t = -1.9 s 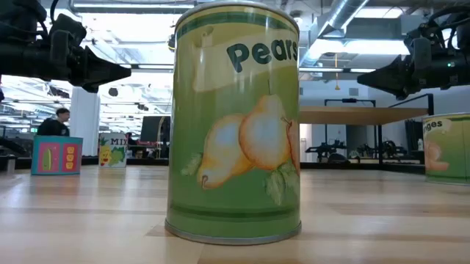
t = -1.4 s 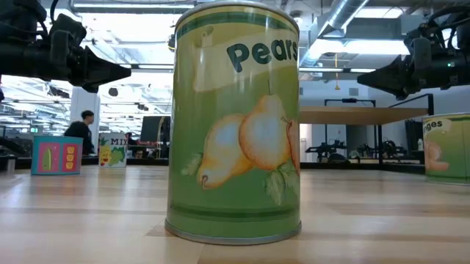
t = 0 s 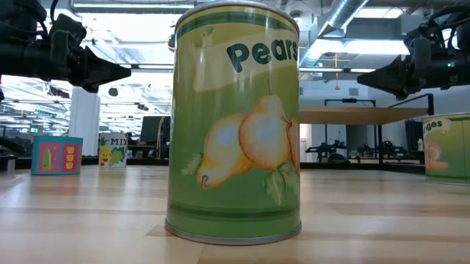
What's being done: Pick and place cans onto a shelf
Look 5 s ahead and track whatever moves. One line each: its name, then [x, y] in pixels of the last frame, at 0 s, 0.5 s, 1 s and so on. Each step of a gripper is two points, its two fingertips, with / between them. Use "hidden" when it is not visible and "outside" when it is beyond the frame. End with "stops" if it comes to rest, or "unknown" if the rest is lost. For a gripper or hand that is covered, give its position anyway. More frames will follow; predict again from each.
robot's right gripper: [357, 81]/[357, 83] [357, 81]/[357, 83] [357, 80]/[357, 81] [358, 59]/[358, 61] [357, 47]/[357, 48] [351, 17]/[350, 18] outside [265, 64]/[265, 67] [254, 122]/[254, 121] [252, 148]/[252, 146] [254, 145]/[254, 145]

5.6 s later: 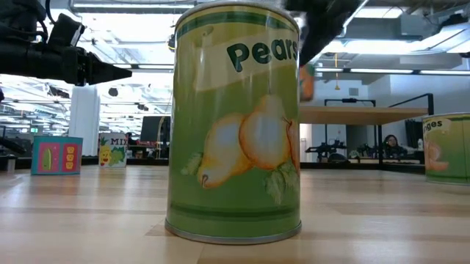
small orange and green can: [300, 83] [336, 80] [357, 100] [362, 107] stops
robot's left gripper: [131, 76]/[131, 76] [131, 74]/[131, 74] [131, 76]/[131, 76] [131, 75]/[131, 75] [131, 76]/[131, 76] [131, 76]/[131, 76] [131, 75]/[131, 75] [131, 75]/[131, 75] [131, 75]/[131, 75] [136, 81]/[136, 81] [143, 75]/[143, 75]
robot's right gripper: [300, 64]/[300, 64] [336, 71]/[336, 71] [349, 96]/[349, 96] [356, 99]/[356, 99] [354, 98]/[354, 98] [353, 98]/[355, 99] [349, 71]/[352, 72] [338, 37]/[338, 37] [335, 31]/[335, 32] [336, 35]/[336, 35] [319, 46]/[319, 46]

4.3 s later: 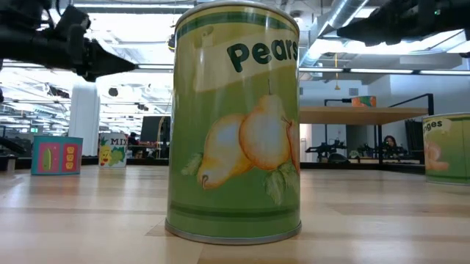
teal and pink can: [57, 155] [57, 155] [57, 155] [57, 155] [57, 155] [57, 155] [57, 155] [57, 155] [57, 155] [57, 155] [71, 151]
robot's left gripper: [134, 68]/[134, 68] [140, 83]/[140, 83] [122, 81]/[121, 80] [71, 116]/[67, 116] [70, 130]/[65, 131] [68, 135]/[64, 136] [69, 135]/[66, 136] [69, 135]/[65, 136] [71, 129]/[67, 130] [64, 135]/[61, 137] [60, 142]/[59, 142]
robot's right gripper: [338, 31]/[338, 31] [327, 41]/[327, 41] [313, 49]/[312, 49] [315, 41]/[315, 41] [318, 37]/[318, 38] stops

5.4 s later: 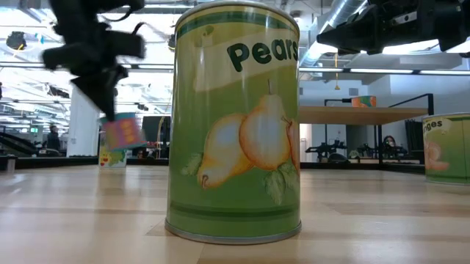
robot's left gripper: [114, 119]/[114, 119] [199, 83]/[199, 83] [233, 127]/[233, 127] [236, 130]/[235, 130] [238, 103]/[238, 103] [194, 68]/[194, 67] [185, 67]/[185, 67] [184, 70]/[184, 70] stops
robot's right gripper: [318, 38]/[318, 38] [317, 34]/[317, 34] [317, 36]/[317, 36] [318, 39]/[318, 39] [314, 43]/[314, 43] [274, 63]/[273, 65] [256, 121]/[254, 120] [248, 146]/[247, 143] [252, 147]/[252, 146] [265, 120]/[265, 120] [325, 58]/[325, 58]

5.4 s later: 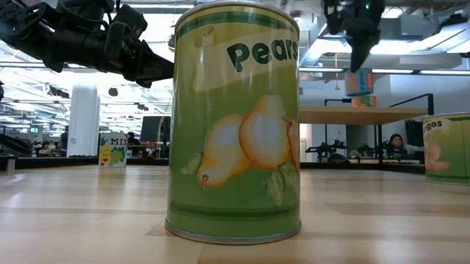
teal and pink can: [358, 82] [379, 91] [384, 97] [383, 99] stops
robot's left gripper: [184, 73]/[184, 73] [184, 73]/[184, 73] [184, 73]/[184, 73] [184, 73]/[184, 73] [184, 73]/[184, 72] [184, 73]/[184, 72] [184, 73]/[184, 73] [184, 73]/[184, 73] [184, 73]/[184, 73] [184, 93]/[184, 93] [196, 109]/[196, 111]
robot's right gripper: [354, 72]/[354, 72] [377, 82]/[377, 82] [374, 86]/[374, 86] [375, 88]/[375, 88] [373, 89]/[374, 90] [374, 86]/[377, 86] [360, 43]/[360, 44] [343, 38]/[343, 39] [348, 54]/[348, 56] [325, 68]/[324, 71] [319, 68]/[318, 71]

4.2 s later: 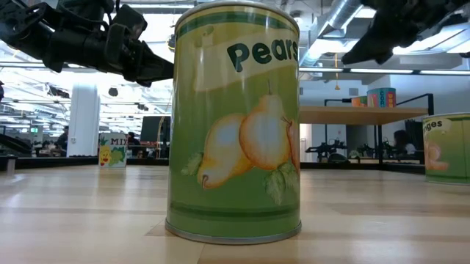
robot's left gripper: [184, 73]/[184, 73] [188, 100]/[188, 100] [198, 119]/[197, 121] [205, 125]/[202, 129] [198, 127]/[196, 132] [196, 130]/[194, 133] [192, 132]/[192, 132] [184, 125]/[184, 125] [203, 104]/[203, 104] [214, 112]/[214, 112] [225, 90]/[222, 90]
robot's right gripper: [341, 61]/[340, 64] [319, 65]/[318, 68] [320, 68]/[318, 71] [325, 64]/[323, 67] [325, 63]/[322, 66] [324, 62]/[322, 65] [324, 61]/[321, 65] [324, 62]/[322, 65] [322, 59]/[320, 62] [319, 54]/[317, 57] [318, 51]/[315, 54]

